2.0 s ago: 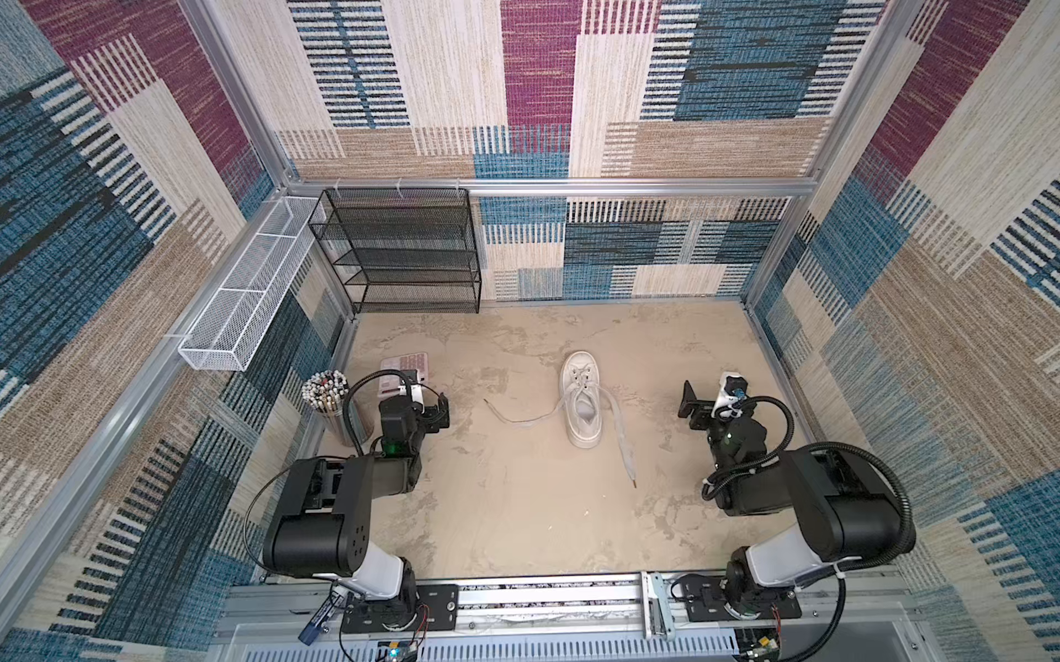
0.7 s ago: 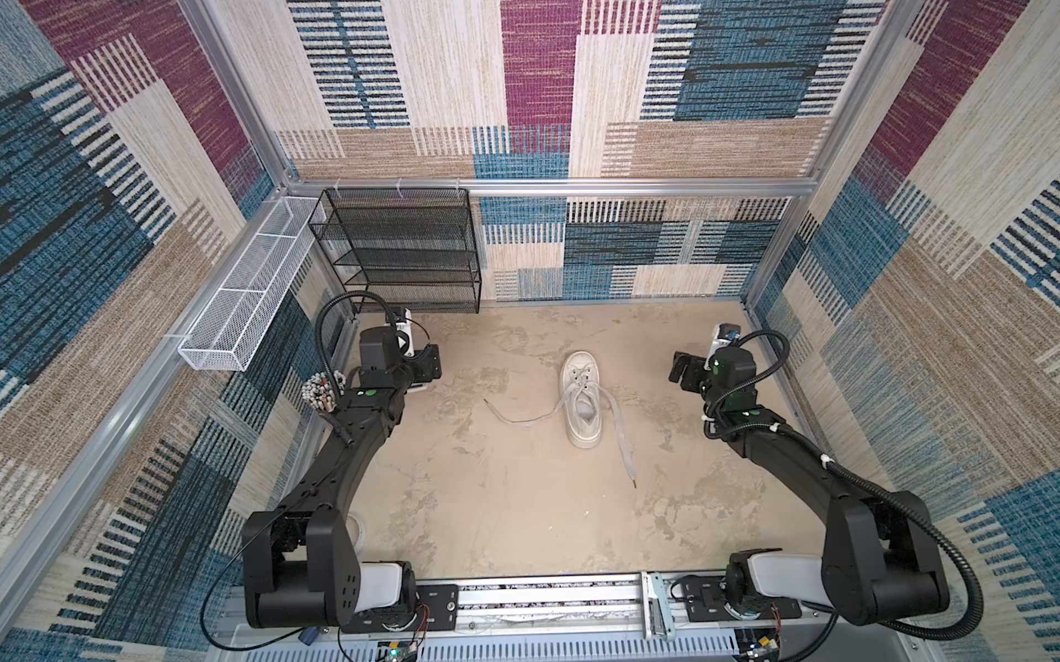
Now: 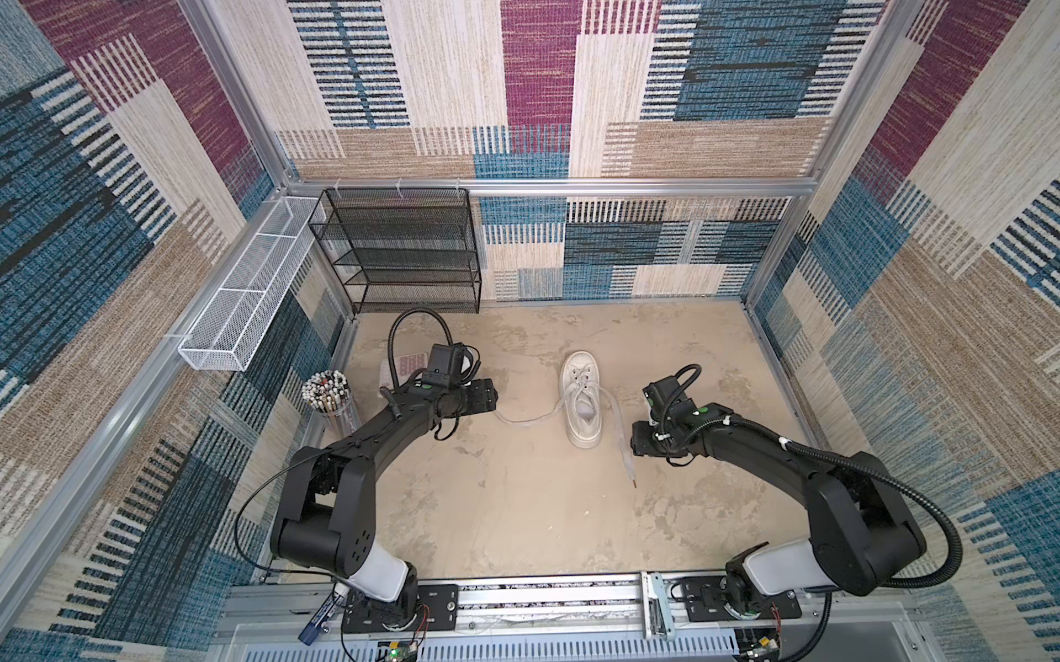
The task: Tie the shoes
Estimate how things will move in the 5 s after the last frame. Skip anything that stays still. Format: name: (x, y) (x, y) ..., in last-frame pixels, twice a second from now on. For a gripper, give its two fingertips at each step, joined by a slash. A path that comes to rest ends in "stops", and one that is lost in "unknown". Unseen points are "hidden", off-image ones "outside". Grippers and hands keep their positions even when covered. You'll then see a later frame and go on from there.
white shoelace: (578, 405) (578, 405) (578, 405) (578, 403) (578, 397) (568, 394) (559, 392) stops
robot's left gripper: (468, 401)/(496, 396) (473, 407)/(498, 400) (480, 409)/(503, 403) (496, 410)/(509, 407) (501, 403)/(502, 403) (500, 384)/(501, 384) stops
robot's right gripper: (632, 444)/(654, 445) (622, 463)/(639, 462) (632, 459)/(633, 459) (640, 440)/(640, 440) (645, 406)/(646, 406) (608, 357)/(608, 357) (551, 359)/(551, 359) (524, 358)/(542, 362) (520, 340)/(546, 342) (542, 357)/(568, 358) (528, 365)/(552, 367)

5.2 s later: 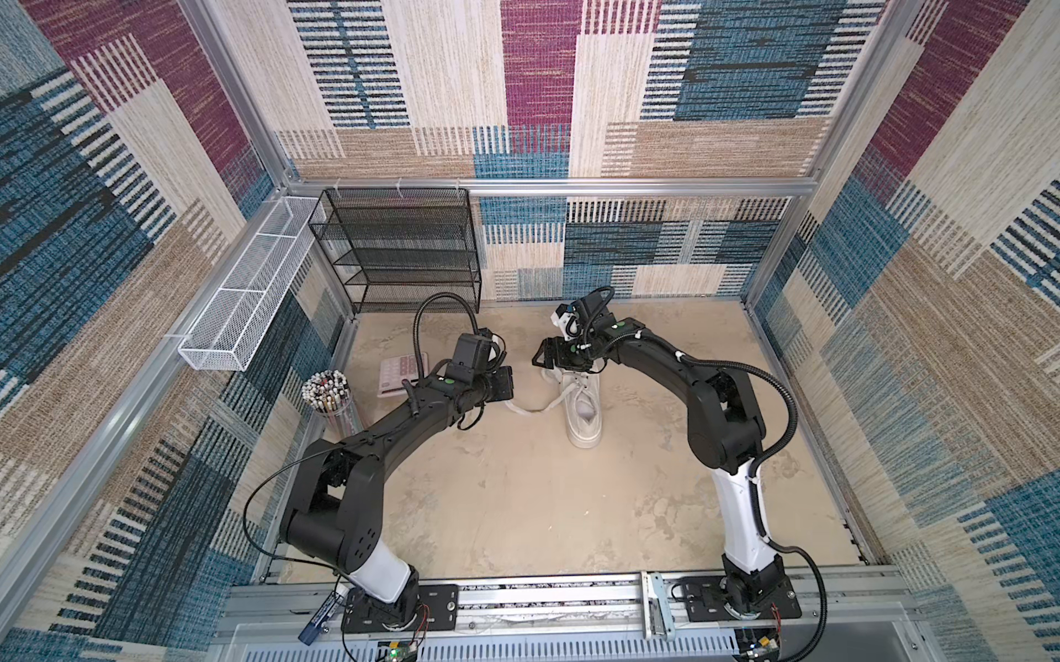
white shoelace: (555, 391) (560, 384) (565, 377) (566, 377) (566, 377) (566, 377) (566, 377) (569, 376) (574, 373) stops
robot's left gripper: (508, 382)/(508, 382) (528, 358)/(528, 358) (566, 335)/(566, 335) (600, 329)/(600, 329) (601, 343)/(601, 343) (603, 345)/(603, 345) (603, 346)/(603, 346) (590, 345)/(602, 349) (575, 360)/(584, 363) (572, 369)/(581, 371) (572, 373)/(582, 375)
robot's right gripper: (534, 362)/(556, 364) (556, 366)/(580, 371) (598, 359)/(623, 366) (623, 363)/(641, 370) (612, 333)/(619, 337) (602, 337)/(607, 341) (601, 338)/(602, 340) (602, 333)/(602, 333) (612, 314)/(612, 314) (614, 322)/(614, 322) (614, 326)/(614, 326)

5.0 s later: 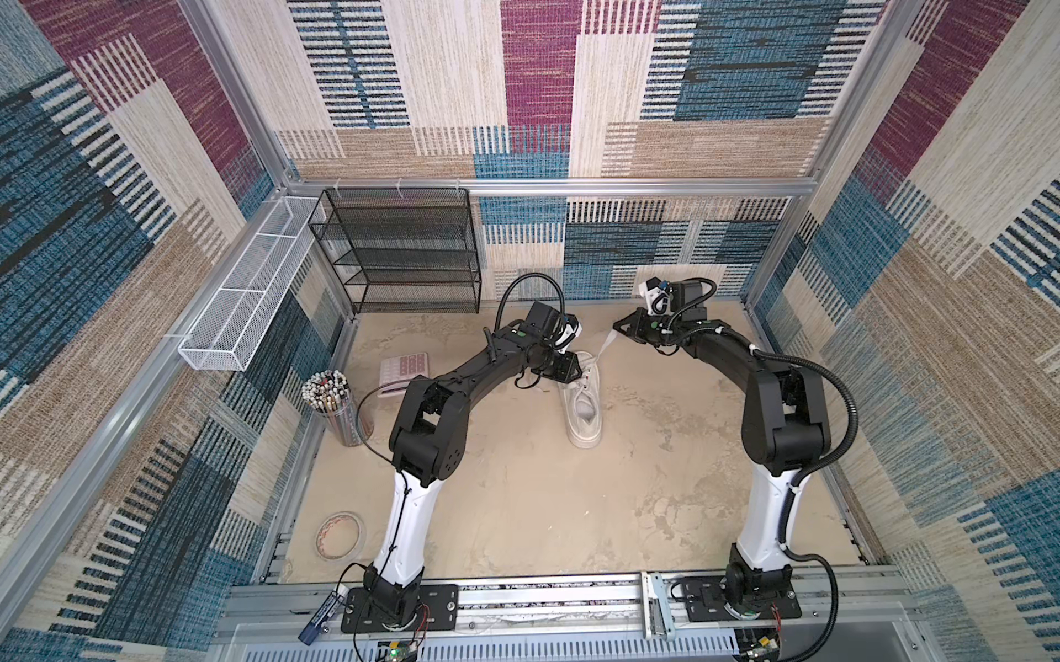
robot's left gripper: (572, 373)/(582, 375) (569, 373)/(581, 376) (568, 378)/(580, 379) (577, 377)/(578, 377) (579, 371)/(579, 371) (585, 361)/(585, 361) (587, 356)/(588, 356) (586, 357)/(586, 357) (573, 352)/(583, 352) (572, 368)/(580, 367) (573, 369)/(581, 369)
robot's right gripper: (614, 326)/(614, 326) (613, 331)/(614, 331) (613, 331)/(613, 332) (610, 335)/(611, 335) (603, 350)/(603, 350) (588, 367)/(588, 367) (577, 368)/(577, 368) (576, 378)/(576, 378) stops

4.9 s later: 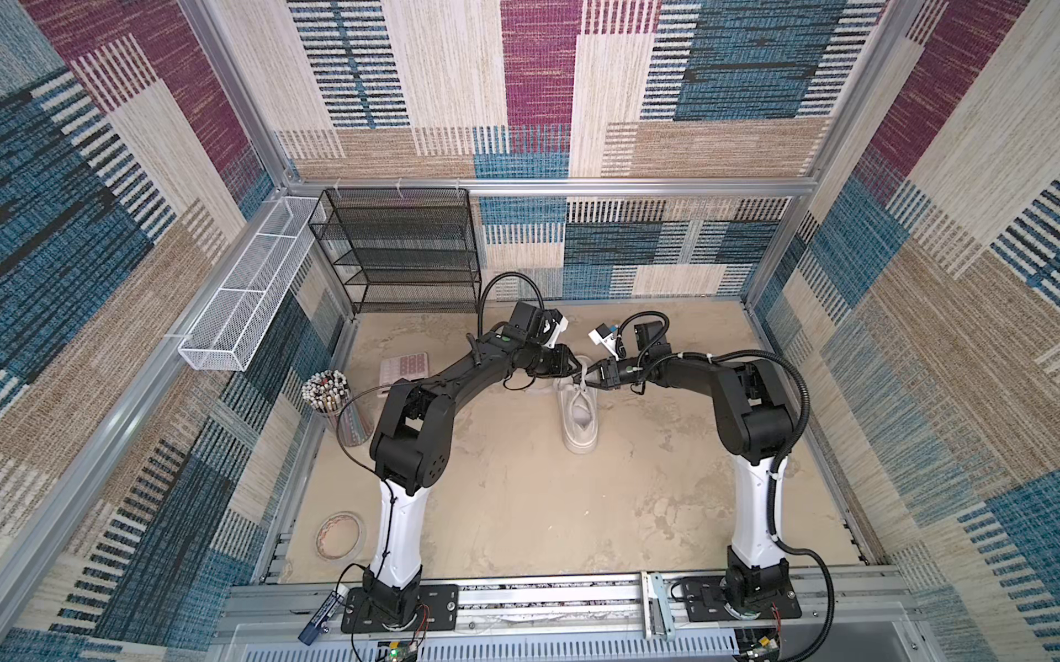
robot's left gripper: (572, 369)/(581, 368) (574, 372)/(581, 371) (577, 373)/(578, 373) (575, 367)/(575, 367) (568, 355)/(568, 355) (579, 322)/(579, 322) (584, 323)/(584, 323) (546, 344)/(559, 343) (524, 385)/(537, 387) stops
robot's right gripper: (574, 380)/(574, 381) (573, 381)/(574, 381) (573, 381)/(573, 381) (583, 380)/(584, 381) (597, 365)/(601, 366) (586, 360)/(597, 356) (572, 350)/(581, 345) (575, 352)/(575, 352) stops

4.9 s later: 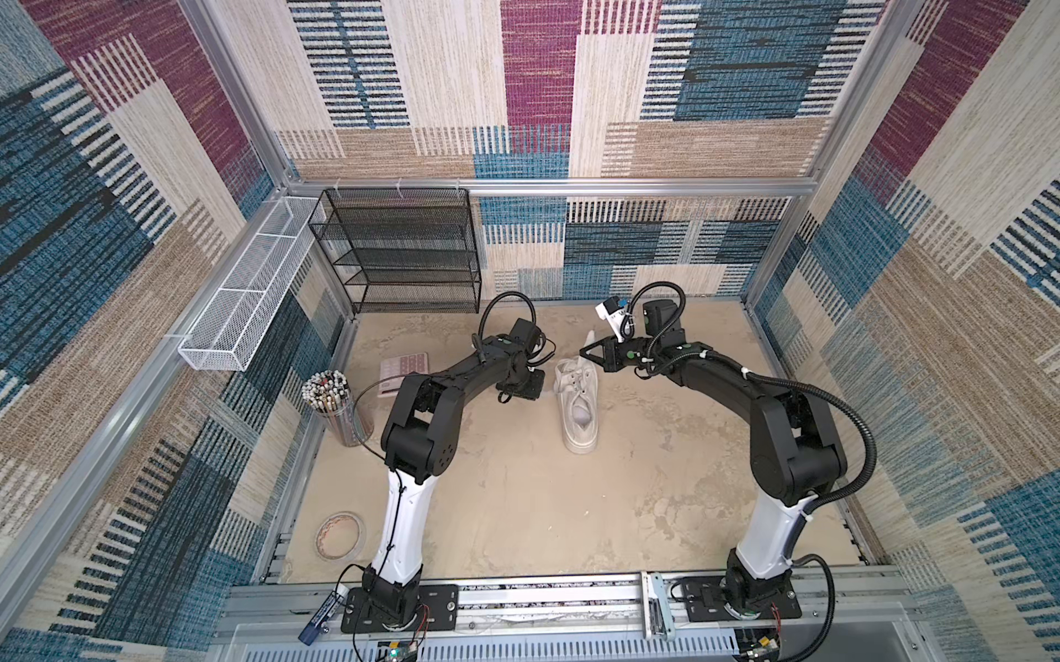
white shoelace: (575, 374) (575, 374) (575, 374) (576, 374) (578, 375) (579, 379) (588, 380) (589, 386) (583, 388) (585, 394) (586, 397)
robot's left gripper: (524, 392)/(536, 394) (529, 388)/(543, 391) (530, 379)/(546, 383) (535, 390)/(549, 394) (538, 388)/(539, 389) (518, 380)/(518, 381) (513, 369)/(513, 370) (496, 373)/(496, 373) (461, 378)/(461, 378) (463, 393)/(463, 393) (466, 398)/(467, 398)
robot's right gripper: (581, 353)/(581, 353) (581, 353)/(581, 353) (581, 354)/(581, 354) (582, 354)/(582, 354) (585, 359)/(585, 358) (613, 360)/(613, 360) (654, 371)/(655, 371) (687, 391)/(687, 391) (703, 400)/(703, 401) (708, 409)/(709, 410) (705, 406)/(710, 411)

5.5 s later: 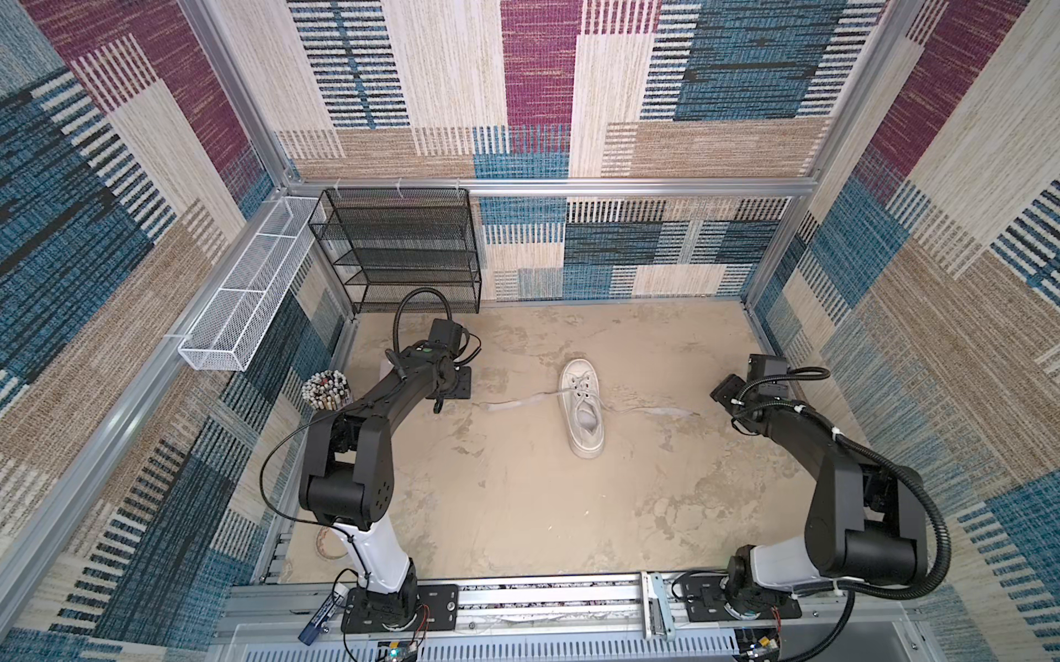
white shoelace: (586, 399) (586, 399) (586, 399) (586, 399) (585, 398) (574, 391) (561, 386) (551, 387) (549, 388) (554, 386) (559, 384)
robot's left gripper: (443, 389)/(465, 389) (475, 386)/(494, 387) (494, 395)/(513, 397) (493, 396)/(512, 398) (486, 402)/(505, 404) (477, 399)/(497, 400) (471, 399)/(490, 400) (466, 403)/(485, 403) (464, 406)/(485, 406) (468, 409)/(487, 409) (518, 395)/(536, 394)
robot's right gripper: (720, 390)/(742, 410) (694, 387)/(717, 401) (671, 402)/(693, 412) (676, 405)/(694, 413) (684, 405)/(685, 405) (630, 338)/(631, 339) (555, 331)/(555, 331) (534, 355)/(537, 355) (511, 360)/(536, 357) (523, 352)/(550, 349) (575, 340)/(602, 341)

